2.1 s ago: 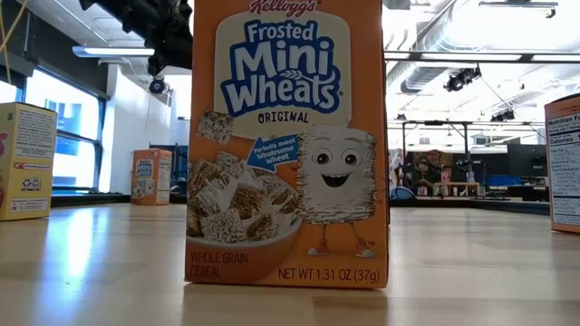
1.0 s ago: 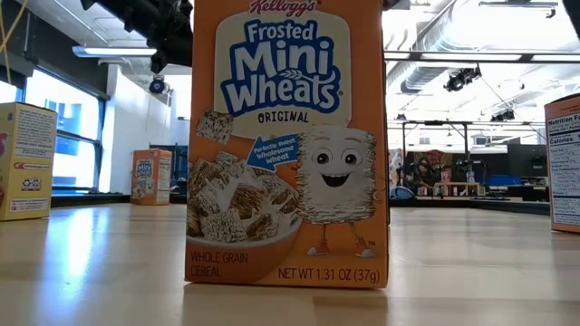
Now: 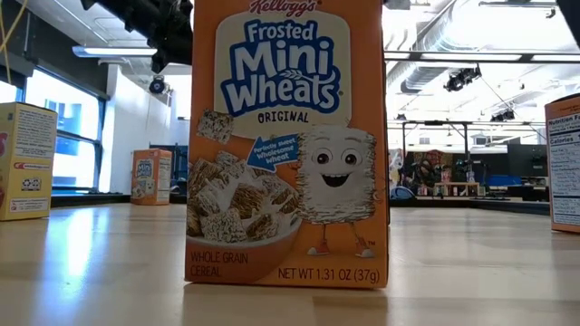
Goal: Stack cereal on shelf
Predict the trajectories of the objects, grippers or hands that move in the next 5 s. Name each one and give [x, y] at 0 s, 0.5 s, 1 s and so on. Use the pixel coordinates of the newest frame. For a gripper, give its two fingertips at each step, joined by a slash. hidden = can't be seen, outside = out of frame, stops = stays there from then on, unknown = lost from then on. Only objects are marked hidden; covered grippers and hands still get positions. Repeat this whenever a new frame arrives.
robot's left gripper: [208, 66]/[210, 62] [209, 64]/[209, 64] [209, 64]/[209, 64] [209, 63]/[209, 63] [214, 63]/[214, 63] [219, 62]/[219, 62] [227, 41]/[227, 41] [235, 59]/[235, 59] [240, 50]/[240, 50] [236, 79]/[236, 79] [242, 66]/[242, 66]
robot's right gripper: [302, 16]/[323, 34] [332, 15]/[333, 17] [305, 69]/[305, 69] [335, 51]/[336, 51] [317, 84]/[317, 84] [324, 78]/[324, 78] [336, 66]/[336, 66] [356, 68]/[356, 69] [324, 64]/[324, 69] [286, 102]/[287, 103] [281, 88]/[281, 89]

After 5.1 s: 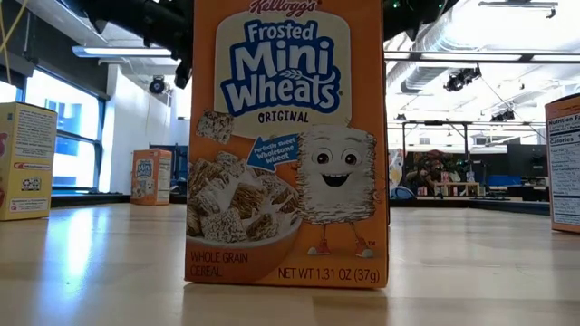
robot's left gripper: [242, 67]/[242, 67] [260, 70]/[260, 70] [284, 71]/[284, 71] [284, 88]/[284, 88] [280, 92]/[280, 92] [278, 94]/[278, 94] [278, 89]/[278, 89] [285, 92]/[285, 92] [277, 64]/[277, 64] [205, 21]/[205, 21] [85, 8]/[89, 7]
robot's right gripper: [282, 92]/[283, 93] [280, 86]/[280, 87] [321, 28]/[321, 29] [321, 32]/[321, 33] [322, 34]/[322, 35] [322, 36]/[323, 37] [322, 36]/[323, 37] [323, 36]/[323, 37] [323, 37]/[323, 38] [323, 35]/[323, 36] [337, 56]/[337, 57]

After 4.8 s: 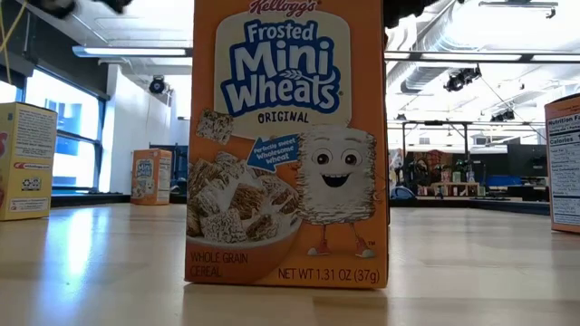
robot's left gripper: [117, 15]/[117, 15] [25, 25]/[67, 29] [25, 48]/[74, 46] [51, 69]/[32, 42] [78, 95]/[30, 73] [58, 107]/outside [33, 129]/outside [30, 110]/outside [103, 34]/[103, 11] [55, 94]/[29, 81] [58, 100]/[19, 86]

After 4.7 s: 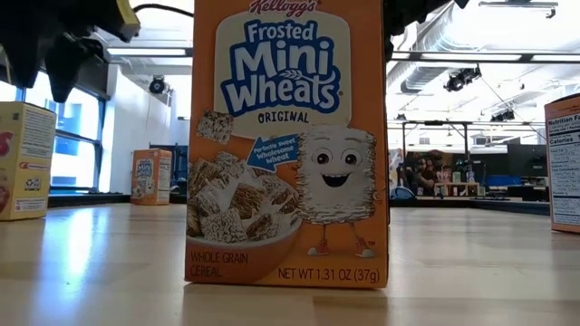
yellow cereal box: [12, 161] [12, 161] [12, 161] [55, 129] [109, 90] [152, 58] hidden hidden hidden hidden hidden
robot's left gripper: [61, 102]/[29, 89] [55, 100]/[17, 86] [28, 124]/outside [15, 126]/outside [39, 97]/[24, 84] [166, 36]/[180, 19] [219, 58]/[234, 47] [224, 65]/[241, 56] [216, 69]/[233, 60] [217, 72]/[239, 61] [232, 68]/[254, 55]

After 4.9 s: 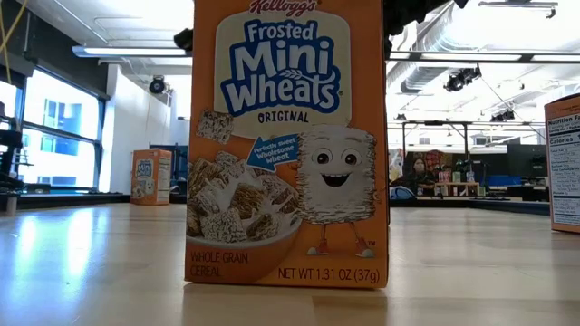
robot's left gripper: [231, 68]/[253, 55] [233, 73]/[255, 59] [241, 72]/[262, 57] [237, 72]/[257, 58] [239, 71]/[258, 56] [233, 74]/[252, 60] [241, 71]/[260, 57] [239, 72]/[257, 59] [241, 71]/[257, 56] [238, 71]/[252, 58] [247, 65]/[251, 61]

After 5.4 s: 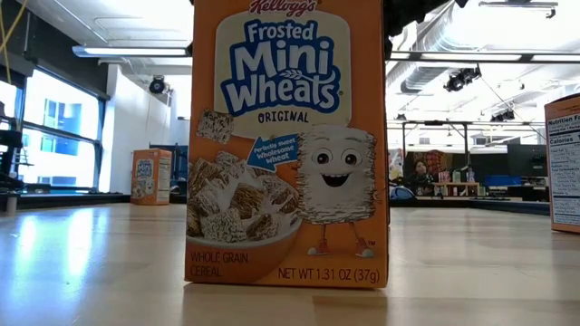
robot's left gripper: [248, 65]/[249, 64] [246, 56]/[247, 55] [258, 44]/[258, 43] [219, 35]/[220, 33] [216, 66]/[216, 66] [209, 96]/[209, 96] [206, 99]/[206, 99] [197, 103]/[197, 103] [198, 112]/[198, 112] [186, 107]/[186, 107] [176, 138]/[193, 131]
robot's right gripper: [335, 57]/[335, 58] [302, 50]/[302, 51] [290, 62]/[291, 63] [309, 54]/[310, 56] [299, 82]/[299, 83] [294, 82]/[294, 83] [293, 80]/[293, 80] [292, 75]/[292, 75] [292, 74]/[292, 75] [292, 73]/[292, 74] [291, 69]/[295, 83]

